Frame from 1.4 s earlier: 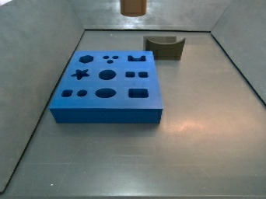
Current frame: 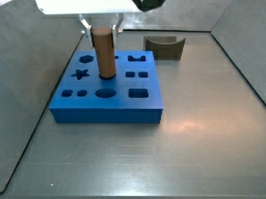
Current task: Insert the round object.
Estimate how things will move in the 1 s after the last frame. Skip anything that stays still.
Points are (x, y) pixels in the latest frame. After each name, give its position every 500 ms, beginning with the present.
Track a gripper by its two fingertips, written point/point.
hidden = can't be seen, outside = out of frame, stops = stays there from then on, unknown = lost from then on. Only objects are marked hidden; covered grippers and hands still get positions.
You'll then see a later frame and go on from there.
brown cylinder peg: (105, 53) (105, 59) (105, 65)
robot gripper: (92, 48)/(115, 47) (94, 58)/(116, 57) (95, 66)/(116, 66)

